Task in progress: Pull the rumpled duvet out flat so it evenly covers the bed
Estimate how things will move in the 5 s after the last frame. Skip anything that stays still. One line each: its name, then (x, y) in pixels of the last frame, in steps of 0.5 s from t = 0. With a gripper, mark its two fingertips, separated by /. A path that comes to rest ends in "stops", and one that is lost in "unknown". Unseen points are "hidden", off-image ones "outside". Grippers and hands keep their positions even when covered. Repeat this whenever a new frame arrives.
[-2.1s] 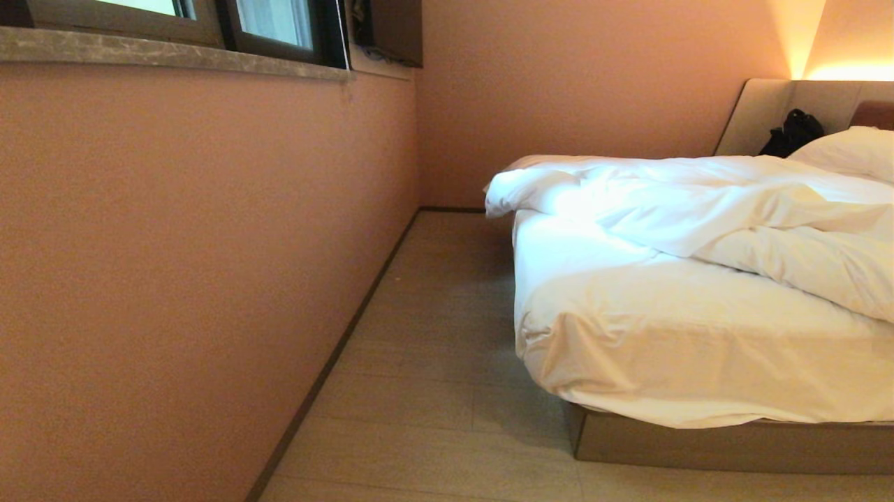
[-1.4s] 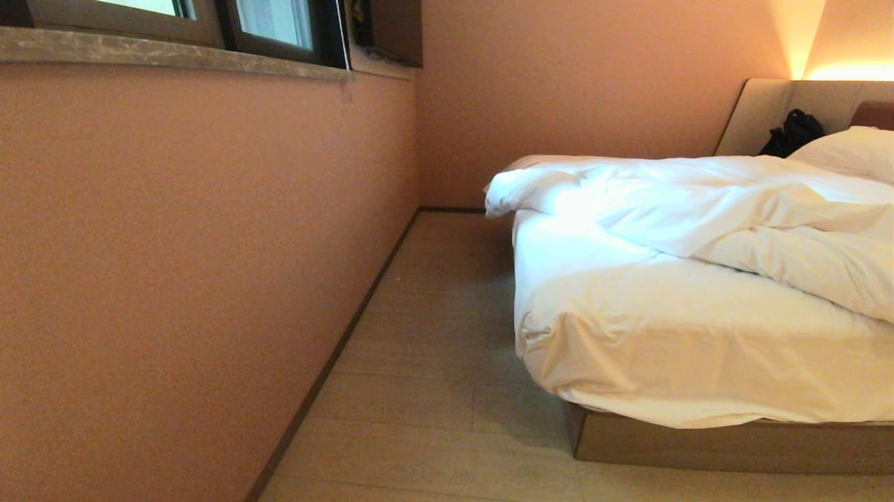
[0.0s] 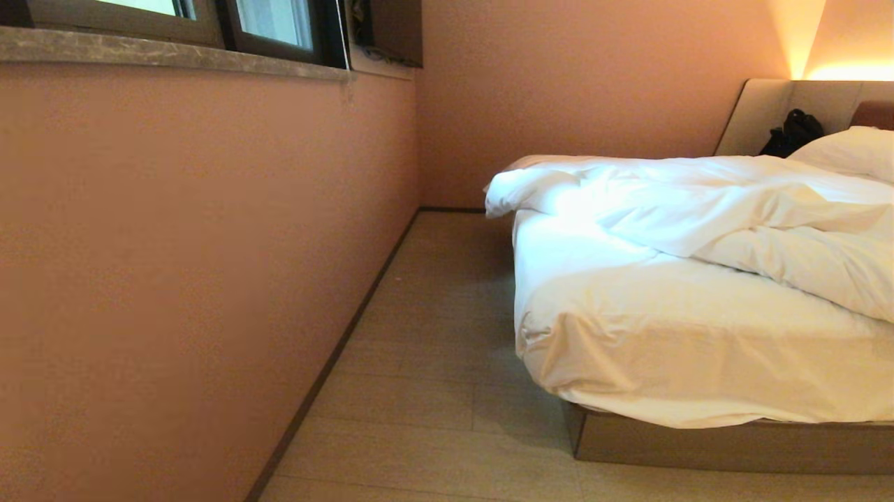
white duvet: (735, 220) (739, 225) (743, 230) (743, 230) (743, 230) (743, 230) (744, 231) (748, 235) (753, 242) stops

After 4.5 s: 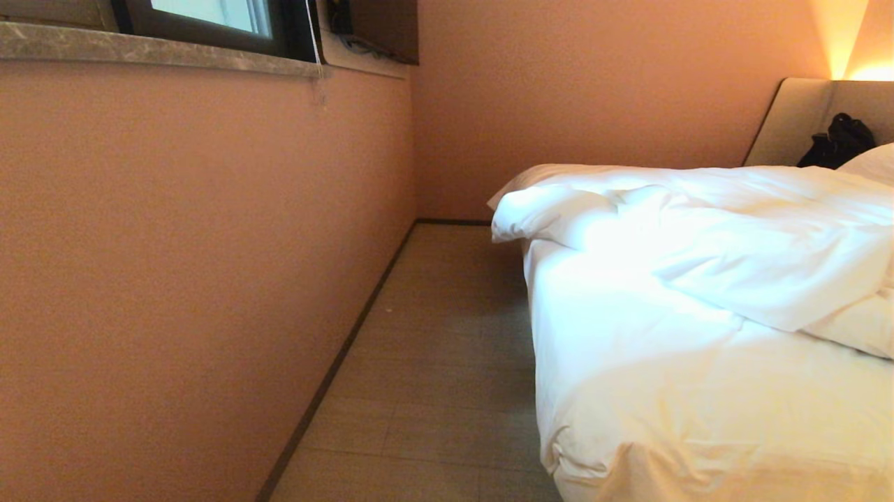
white duvet: (757, 248) (756, 247) (755, 246) (753, 244) (752, 243) (746, 243) (733, 249) (722, 254) (708, 261) (694, 267) (679, 273)

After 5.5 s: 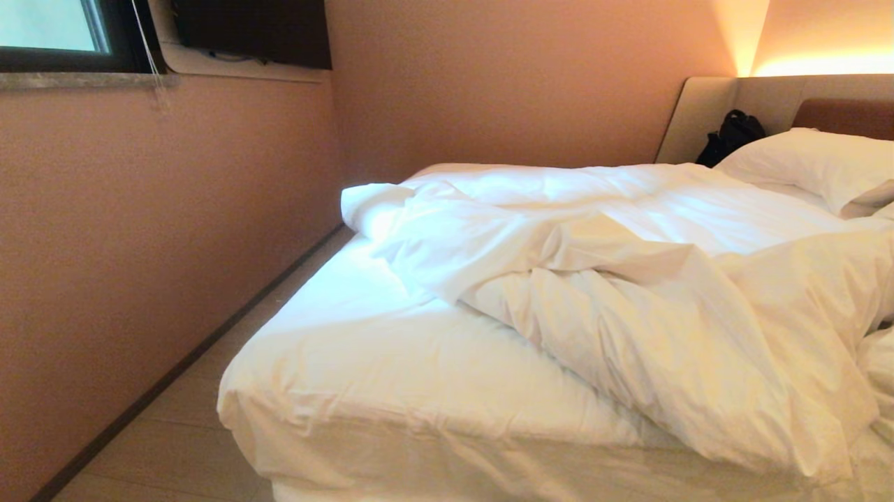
white duvet: (657, 282) (638, 290) (619, 298) (599, 305) (572, 311) (551, 314) stops
robot's right gripper: outside outside outside outside outside outside outside outside outside outside (890, 387)/(890, 387)

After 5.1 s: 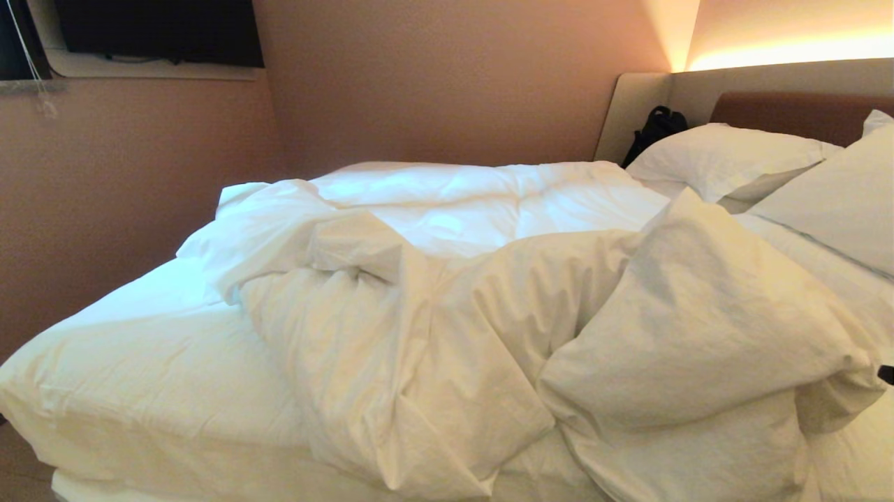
robot's right gripper: (873, 374)/(874, 374) (807, 324)/(808, 324) (816, 338)/(853, 367) (771, 306)/(836, 349) (684, 309)/(759, 344) (650, 358)/(720, 393) (629, 349)/(680, 388) (622, 349)/(651, 374) (636, 358)/(639, 360) (669, 331)/(671, 334) outside

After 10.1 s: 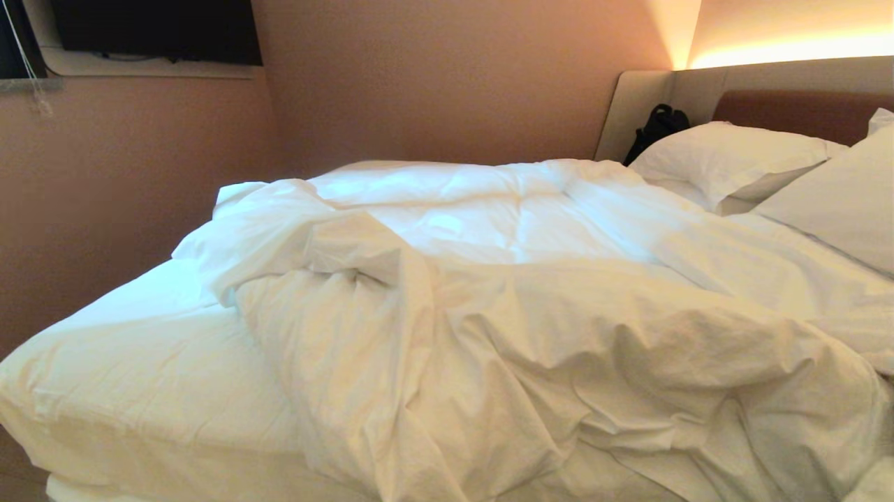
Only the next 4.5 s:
robot's right gripper: outside outside (758, 363)/(758, 363) (717, 408)/(740, 409) (657, 411)/(711, 403) (610, 405)/(672, 400) (582, 404)/(633, 408) (613, 394)/(613, 394) (663, 425)/(663, 426) outside

